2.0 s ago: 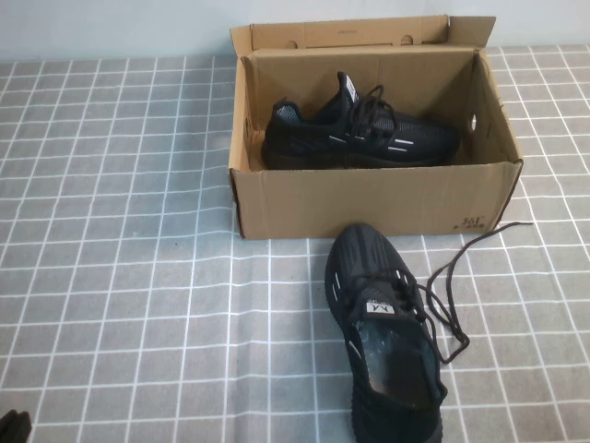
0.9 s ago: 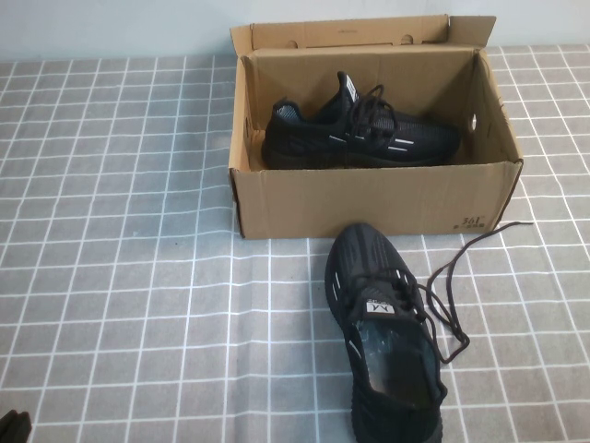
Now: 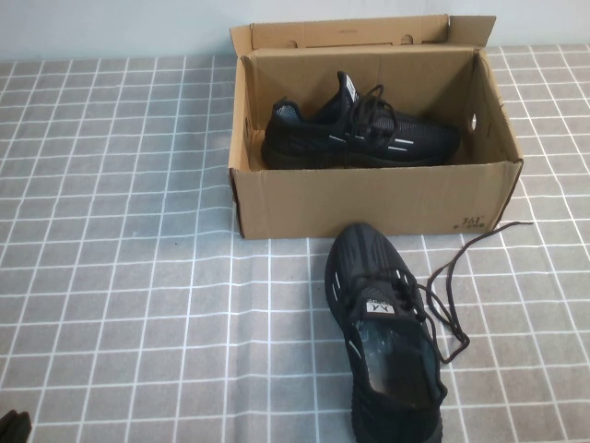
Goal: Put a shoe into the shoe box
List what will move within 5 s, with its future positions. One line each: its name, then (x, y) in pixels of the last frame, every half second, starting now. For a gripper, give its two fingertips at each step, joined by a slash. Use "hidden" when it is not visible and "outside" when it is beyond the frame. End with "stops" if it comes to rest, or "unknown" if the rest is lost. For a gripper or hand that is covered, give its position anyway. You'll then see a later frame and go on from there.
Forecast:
black lace-up sneaker: (387, 336) (387, 336) (387, 336) (387, 336) (387, 336) (387, 336) (418, 318) (419, 283) (411, 284) (404, 284) (401, 277)
robot's left gripper: (21, 422)/(21, 422) (21, 422)/(21, 422) (21, 422)/(21, 422) (21, 422)/(21, 422) (21, 422)/(21, 422) (21, 422)/(21, 422) (21, 422)/(21, 422) (21, 422)/(21, 422) (21, 422)/(21, 422) outside (18, 321)/(18, 321)
robot's right gripper: outside outside (446, 299)/(446, 299) (384, 338)/(388, 305) (382, 330)/(386, 295) (384, 326)/(387, 312) (409, 274)/(409, 273) (410, 188)/(410, 187) (398, 207)/(398, 206) (397, 211)/(397, 210) (391, 200)/(391, 199)

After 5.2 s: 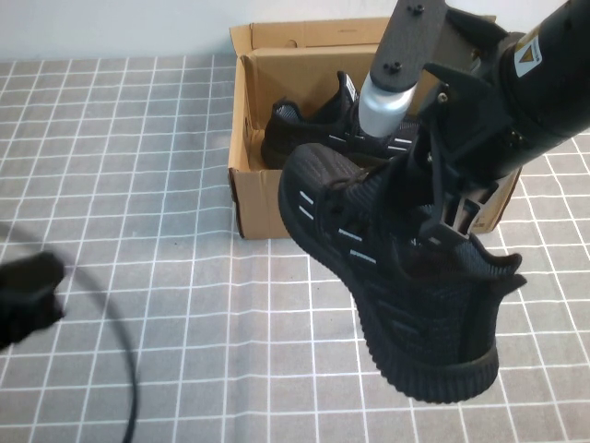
black lace-up sneaker: (401, 274) (420, 233) (417, 207) (414, 181) (405, 180) (395, 192) (400, 195) (408, 185) (391, 178) (380, 138) (380, 69)
robot's left gripper: (51, 266)/(51, 266) (203, 197)/(203, 197) (233, 164)/(233, 164) (265, 120)/(265, 120) (319, 132)/(329, 182) (332, 132)/(340, 186) (364, 157)/(368, 207) (376, 177)/(378, 198) (368, 174)/(369, 177) (349, 134)/(349, 136) (370, 60)/(371, 62)
robot's right gripper: (393, 197)/(393, 196) (419, 161)/(420, 160) (446, 127)/(447, 126) (398, 117)/(398, 116) (391, 116)/(390, 115) (366, 136)/(365, 134) (369, 137)/(369, 136) (371, 145)/(371, 144) (375, 145)/(374, 133) (467, 71)/(479, 56) (577, 164)/(577, 164)

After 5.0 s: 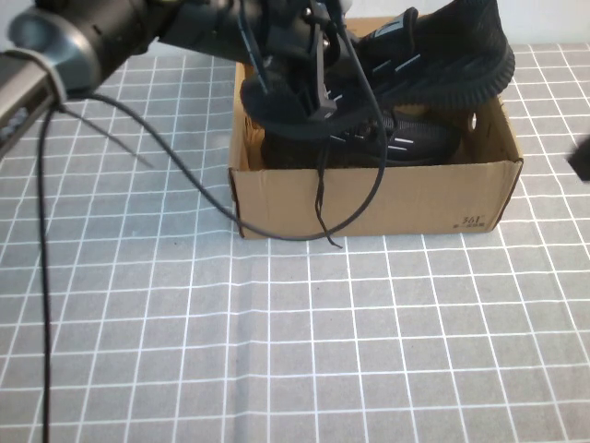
black lace-up sneaker: (380, 69) (385, 5) (369, 2) (368, 23) (381, 83) (381, 128) (379, 143) (376, 153) (375, 153) stops
robot's left gripper: (370, 60)/(371, 62) outside outside outside (377, 68)/(377, 70) (375, 123)/(375, 125) (378, 142)/(378, 143) (380, 151)/(380, 152) (382, 146)/(382, 148) (378, 149)/(379, 150) (375, 163)/(376, 166)
robot's right gripper: (577, 164)/(577, 164) outside outside outside outside outside outside outside outside outside outside

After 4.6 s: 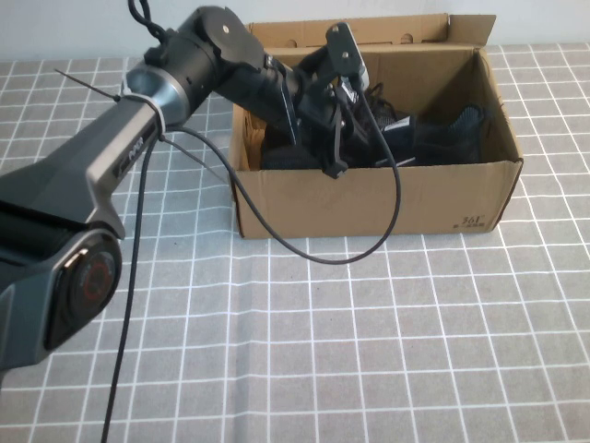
robot's left gripper: (378, 154)/(378, 155) (375, 160)/(377, 167) (362, 72)/(375, 97) (344, 30)/(345, 31) outside outside (20, 295)/(20, 295) (74, 383)/(75, 383) (82, 397)/(82, 397) stops

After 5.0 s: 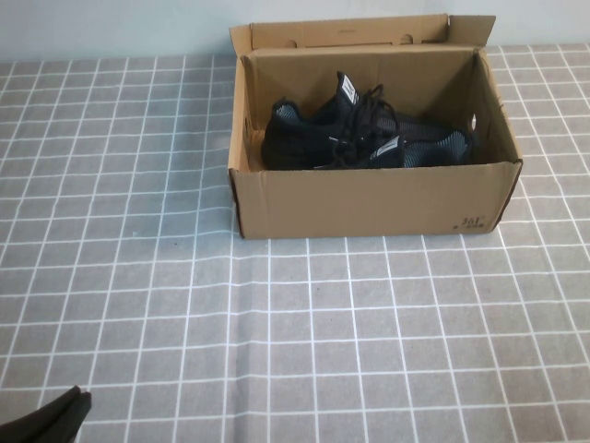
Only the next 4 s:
robot's left gripper: (82, 398)/(82, 398) (82, 398)/(82, 398) (82, 398)/(82, 398) (70, 392)/(71, 392) outside (8, 419)/(9, 419) stops

